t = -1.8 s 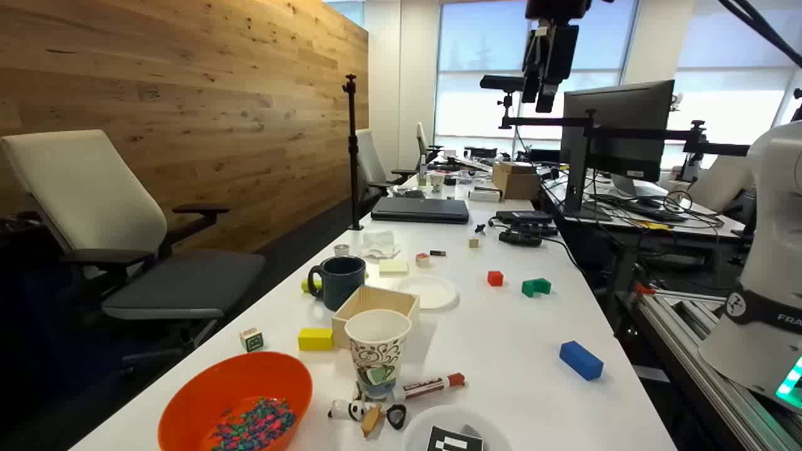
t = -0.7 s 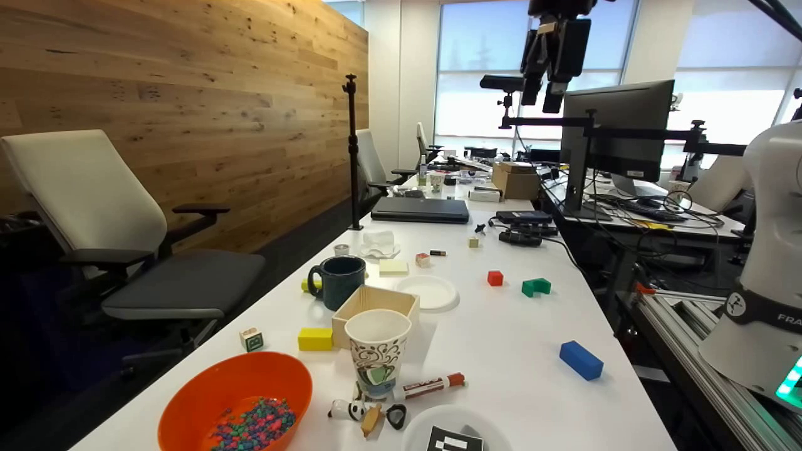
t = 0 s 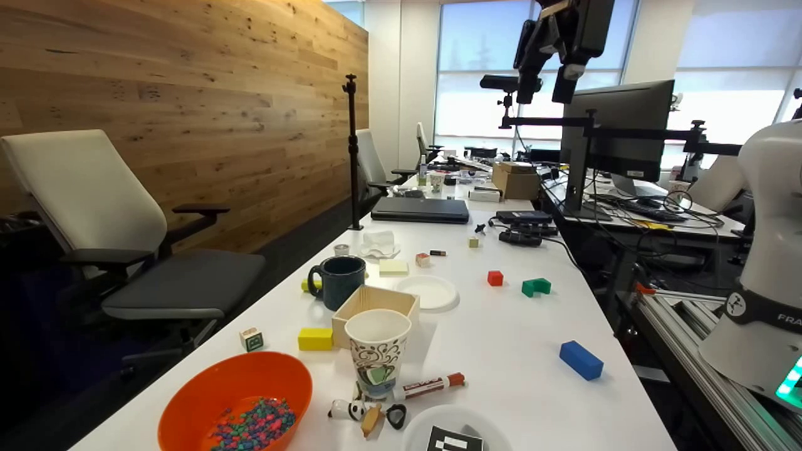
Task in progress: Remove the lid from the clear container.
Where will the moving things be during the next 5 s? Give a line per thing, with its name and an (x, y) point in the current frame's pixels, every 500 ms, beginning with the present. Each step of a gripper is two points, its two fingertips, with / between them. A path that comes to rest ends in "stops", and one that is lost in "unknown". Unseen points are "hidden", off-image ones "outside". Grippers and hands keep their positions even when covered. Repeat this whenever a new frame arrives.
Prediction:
gripper: (523, 104)/(555, 104) (510, 111)/(536, 105) (473, 148)/(492, 149) (436, 205)/(436, 219) (429, 214)/(426, 231) (417, 253)/(405, 276) (375, 318)/(343, 357) (370, 323)/(335, 364) (390, 347)/(359, 397) (387, 334)/(360, 380) (407, 328)/(392, 373)

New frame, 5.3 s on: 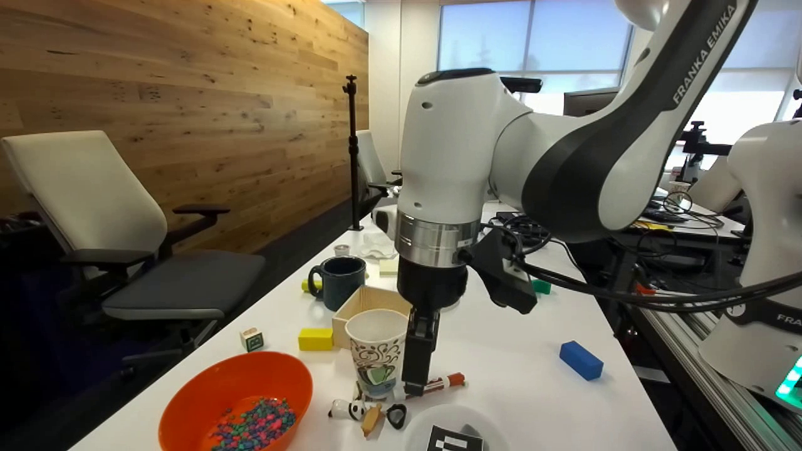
translucent round lid with black-and-white tag: (457, 441) (457, 441) (457, 441) (457, 441) (458, 441) (463, 438) (468, 436) (450, 422) (453, 422) (482, 437) (499, 447)
clear round plastic container: (456, 446) (456, 446) (456, 446) (456, 446) (457, 446) (461, 444) (465, 443) (448, 433) (451, 432) (479, 443) (496, 450)
gripper: (422, 340)/(413, 389) (445, 358)/(443, 415) (453, 363)/(454, 422) (462, 369)/(464, 428) (471, 385)/(474, 437) (471, 404)/(473, 425) (464, 404)/(465, 411) (447, 385)/(447, 393) (442, 380)/(442, 388) (470, 403)/(472, 412) (484, 392)/(494, 424)

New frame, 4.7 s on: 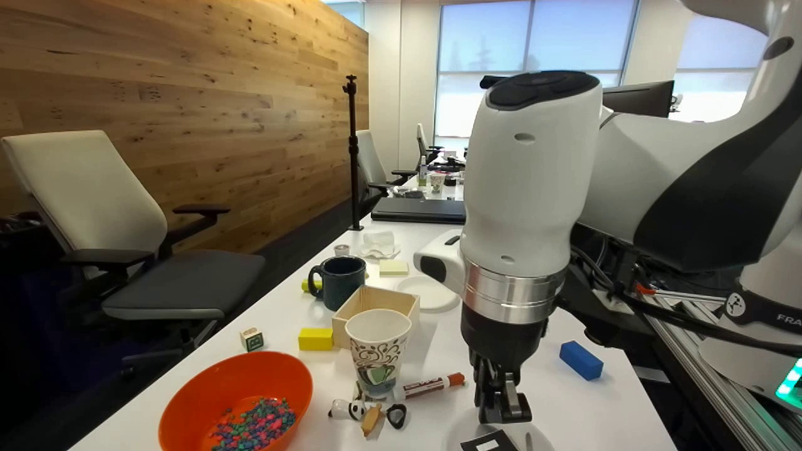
translucent round lid with black-and-white tag: (499, 447) (499, 447) (495, 438) (479, 431) (476, 430) (502, 428) (493, 409) (466, 374) (436, 331) (409, 292) (400, 274)
clear round plastic container: (496, 450) (496, 449) (491, 445) (476, 440) (474, 438) (491, 442) stops
gripper: (481, 403)/(485, 417) (486, 398)/(492, 417) (478, 398)/(480, 402) (439, 374)/(440, 378) (462, 391)/(463, 395) (487, 384)/(489, 388) (486, 365)/(487, 369) (458, 331)/(458, 334) (440, 301)/(439, 303) (428, 275)/(427, 276) (426, 263)/(424, 263)

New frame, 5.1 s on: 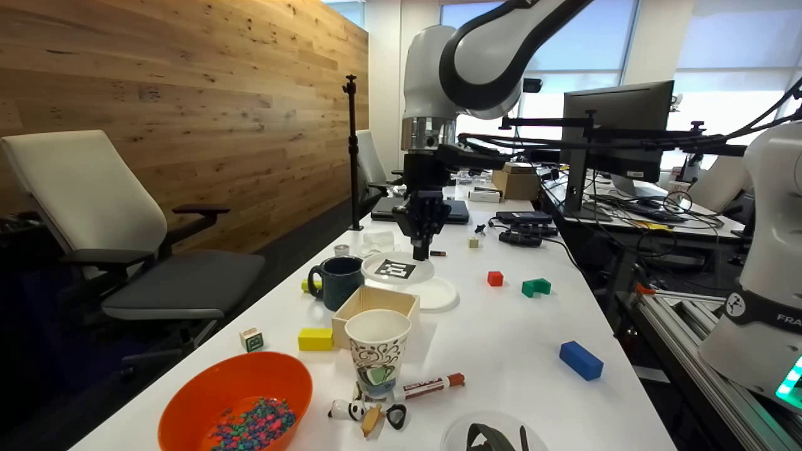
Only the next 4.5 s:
translucent round lid with black-and-white tag: (397, 269) (373, 277) (362, 293) (364, 289) (372, 299) hidden hidden hidden hidden hidden
gripper: (422, 259)/(420, 259) (399, 269)/(397, 269) (390, 284)/(388, 284) (391, 281)/(389, 281) (398, 292)/(396, 292) (407, 303)/(405, 303) (421, 303)/(403, 306) (426, 300)/(398, 306) (427, 300)/(397, 306) (423, 285)/(388, 294)

